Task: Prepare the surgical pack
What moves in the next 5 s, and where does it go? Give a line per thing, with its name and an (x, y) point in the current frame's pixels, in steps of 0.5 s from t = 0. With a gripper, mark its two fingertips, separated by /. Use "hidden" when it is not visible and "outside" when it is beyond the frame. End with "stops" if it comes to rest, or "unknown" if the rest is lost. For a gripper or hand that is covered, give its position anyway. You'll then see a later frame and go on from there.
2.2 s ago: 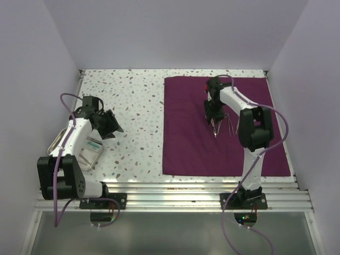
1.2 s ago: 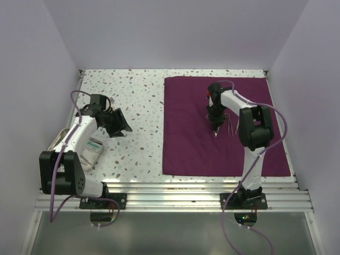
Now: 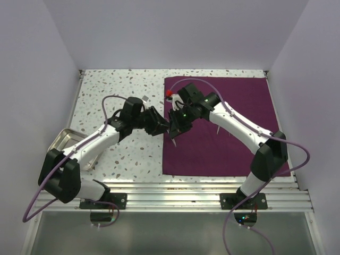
steel scissors: (171, 132) (107, 135) (83, 150) (79, 155) stops
straight steel tweezers: (230, 125) (230, 125) (230, 125) (230, 125) (230, 125) (230, 125) (229, 123) (200, 130) (179, 137) (175, 139) (137, 142)
robot's left gripper: (169, 129)/(172, 126) (110, 126)/(110, 126) (77, 146)/(77, 146) (76, 150)/(85, 140) (104, 128)/(112, 122) (125, 128)/(130, 125) (136, 126)/(142, 122) (156, 121)/(161, 117) (173, 127)/(178, 123) (178, 125)/(178, 125) (123, 120)/(123, 120)
robot's right gripper: (170, 137)/(171, 137) (175, 139)/(186, 135) (185, 139)/(196, 136) (202, 127)/(212, 127) (223, 122)/(234, 123) (225, 123)/(231, 123) (230, 122)/(230, 122) (193, 122)/(193, 122) (177, 134)/(177, 134) (175, 134)/(175, 134) (182, 130)/(197, 129)

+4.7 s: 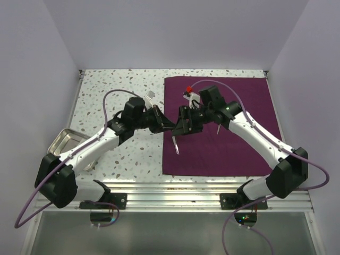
straight steel tweezers: (174, 140) (116, 143) (81, 147) (82, 150) stops
curved-tip steel tweezers: hidden hidden (238, 125) (238, 125) (237, 125) (236, 124) (235, 123) (211, 123) (183, 129) (165, 133) (116, 130)
robot's left gripper: (175, 126)/(175, 125) (95, 128)/(95, 128) (76, 142)/(77, 142) (75, 144)/(82, 137) (112, 123)/(120, 118) (125, 120)/(131, 117) (133, 120)/(139, 117) (147, 119)/(153, 114) (169, 128)/(175, 123) (177, 126)/(177, 126) (97, 124)/(97, 124)
robot's right gripper: (173, 134)/(181, 134) (185, 131)/(199, 130) (186, 134)/(201, 133) (202, 125)/(215, 125) (232, 120)/(243, 123) (234, 126)/(239, 127) (235, 127)/(235, 127) (215, 115)/(215, 115) (181, 134)/(181, 134) (175, 137)/(179, 136) (184, 131)/(197, 129)

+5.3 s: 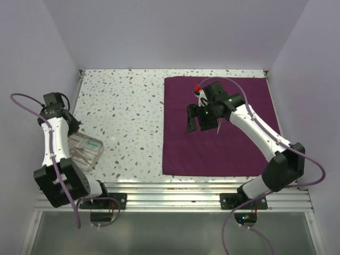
curved-tip steel tweezers: (79, 129) (81, 147) stops
ring-handled steel forceps: (220, 122) (220, 122) (220, 122) (220, 122) (221, 122) (221, 122) (222, 122) (221, 120) (221, 118) (212, 115) (183, 126)
robot's left gripper: (77, 131)/(77, 131) (75, 144)/(79, 141) (90, 134)/(98, 128) (112, 126)/(119, 122) (114, 125)/(121, 120) (115, 125)/(122, 120) (116, 125)/(123, 121) (117, 125)/(124, 121) (118, 125)/(125, 121) (127, 128)/(133, 122) (154, 127)/(159, 121)
robot's right gripper: (188, 131)/(201, 130) (194, 129)/(208, 129) (209, 122)/(222, 124) (216, 122)/(223, 123) (218, 128)/(222, 129) (220, 128)/(221, 128) (218, 126)/(224, 127) (218, 125)/(222, 125) (220, 124)/(221, 124) (217, 119)/(218, 119) (175, 129)/(177, 128)

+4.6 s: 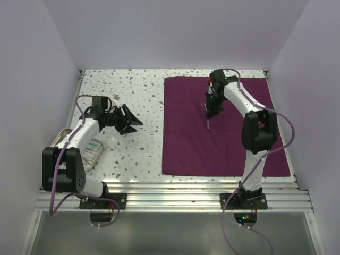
steel scissors: (80, 156) (80, 156) (80, 156) (80, 156) (80, 156) (80, 156) (80, 156) (80, 156) (81, 155) (93, 146) (131, 129)
straight steel tweezers: (82, 150) (82, 150) (82, 150) (82, 150) (82, 150) (82, 150) (82, 150) (83, 150) (84, 149) (97, 142) (137, 127)
curved-tip steel tweezers: (82, 148) (82, 148) (82, 148) (82, 148) (82, 148) (82, 148) (82, 148) (83, 148) (84, 147) (98, 141) (139, 126)
ring-handled steel forceps: (208, 114) (172, 131) (147, 130) (122, 129) (93, 133) (78, 144) (79, 150) (79, 151) (80, 150) (94, 143) (133, 127)
steel tray: (76, 149) (76, 149) (76, 149) (76, 149) (76, 149) (76, 149) (76, 149) (76, 149) (77, 147) (93, 141) (135, 127)
robot's left gripper: (136, 129)/(142, 123) (159, 128)/(164, 123) (167, 132)/(169, 129) (157, 130)/(157, 130) (82, 127)/(82, 127) (74, 144)/(75, 144) (65, 153)/(75, 142) (69, 168)/(77, 158) (76, 166)/(79, 163) (81, 159)/(81, 159) (120, 134)/(120, 134)
robot's right gripper: (207, 118)/(208, 118) (173, 133)/(175, 133) (172, 138)/(173, 138) (170, 141)/(181, 136) (182, 148)/(194, 142) (186, 152)/(198, 146) (184, 151)/(196, 146) (185, 152)/(196, 147) (186, 151)/(198, 146) (185, 150)/(197, 145) (196, 136)/(209, 136)

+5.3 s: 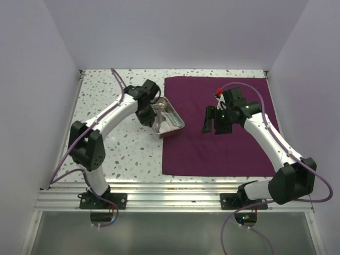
steel scissors: (160, 118) (186, 119) (201, 120) (199, 120) (197, 121) (183, 128) (168, 136) (164, 138) (164, 138) (166, 139) (172, 136)
straight steel tweezers: (166, 116) (192, 118) (207, 120) (205, 120) (203, 121) (189, 127) (174, 133) (169, 135) (169, 135) (170, 135) (175, 131)
curved-tip steel tweezers: (168, 115) (194, 117) (209, 118) (207, 118) (205, 119) (191, 125) (175, 131) (171, 133) (171, 133) (171, 132) (175, 129)
ring-handled steel forceps: (162, 115) (188, 117) (203, 119) (201, 120) (198, 121) (185, 127) (170, 134) (165, 136) (165, 136) (165, 138) (170, 134)
steel tray: (165, 117) (190, 120) (204, 121) (203, 122) (200, 123) (187, 129) (173, 137) (169, 139) (169, 139) (171, 138) (176, 134)
purple cloth: (222, 126) (222, 126) (222, 126) (222, 126) (221, 127) (208, 130) (189, 133) (183, 134) stops
robot's left gripper: (151, 125)/(151, 125) (190, 128)/(190, 128) (179, 136)/(190, 133) (169, 111)/(181, 109) (167, 120)/(177, 118) (152, 135)/(163, 131) (137, 153)/(147, 146) (128, 148)/(137, 142) (138, 125)/(138, 125) (148, 134)/(148, 134) (154, 135)/(154, 135)
robot's right gripper: (202, 132)/(215, 133) (211, 129)/(224, 132) (214, 129)/(226, 133) (226, 124)/(240, 131) (221, 122)/(235, 127) (204, 125)/(219, 126) (186, 126)/(200, 125) (194, 122)/(209, 121) (208, 151)/(210, 151) (195, 151)/(196, 151) (201, 135)/(202, 135)

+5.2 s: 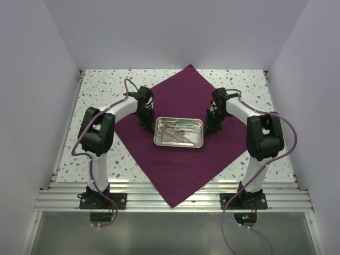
robot's left gripper: (156, 133)/(156, 133) (158, 131)/(158, 131) (159, 130)/(159, 130) (149, 130)/(157, 127) (136, 124)/(144, 120) (119, 128)/(128, 123) (116, 141)/(126, 135) (117, 143)/(126, 138) (118, 143)/(127, 137) (119, 143)/(128, 137) (121, 140)/(130, 135)
robot's right gripper: (203, 135)/(204, 136) (205, 136)/(206, 136) (205, 136)/(206, 136) (209, 132)/(217, 134) (189, 133)/(204, 128) (175, 209)/(181, 194) (170, 208)/(174, 198) (168, 205)/(170, 202) (172, 200)/(172, 199) (172, 180)/(172, 180) (171, 173)/(171, 173)

